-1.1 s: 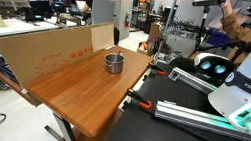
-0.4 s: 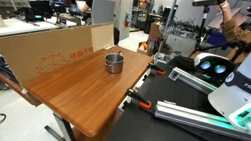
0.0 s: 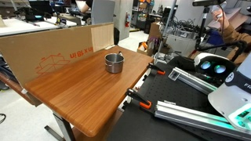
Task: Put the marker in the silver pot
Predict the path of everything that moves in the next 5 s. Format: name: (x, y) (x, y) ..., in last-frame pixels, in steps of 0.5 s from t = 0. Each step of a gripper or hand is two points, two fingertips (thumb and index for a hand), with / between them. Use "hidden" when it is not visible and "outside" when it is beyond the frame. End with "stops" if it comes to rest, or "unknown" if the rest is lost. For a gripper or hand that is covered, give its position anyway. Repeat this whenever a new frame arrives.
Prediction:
human hand: (218, 13)/(213, 13) (215, 25)/(210, 27) (211, 32)/(207, 35) (211, 39)/(206, 41) (214, 46)/(208, 48) (216, 50)/(211, 52) (217, 50)/(213, 52) (216, 51)/(212, 53) (216, 50)/(211, 51) (217, 45)/(212, 46) (218, 40)/(213, 42)
gripper: outside (143, 11)/outside (131, 26)/(117, 18) (126, 32)/(112, 26) (124, 43)/(110, 40) (123, 51)/(109, 50) (127, 53)/(114, 53) (127, 53)/(114, 54) (124, 54)/(118, 55) (122, 54)/(119, 54) (120, 53)/(117, 53)

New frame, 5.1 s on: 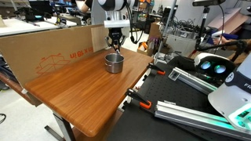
black and white marker: (118, 53) (119, 50) (119, 46) (118, 47) (116, 51) (114, 54) (114, 55) (114, 56) stops
human hand: (218, 39)/(213, 40) (221, 36)/(215, 37) (223, 32)/(217, 33) (224, 33)/(218, 33) (224, 35)/(218, 36) (224, 37)/(218, 37) (224, 33)/(218, 33) (224, 28)/(218, 29) (227, 19)/(221, 21) (219, 23)/(214, 26) outside
gripper: (119, 51)/(116, 51) (119, 39)/(115, 38) (118, 37)/(114, 37) (115, 41)/(111, 41) (110, 42)/(106, 43) (111, 47)/(107, 47) (113, 51)/(105, 53) (116, 49)/(102, 53) (114, 44)/(99, 48) (117, 39)/(101, 42) (118, 39)/(102, 42)

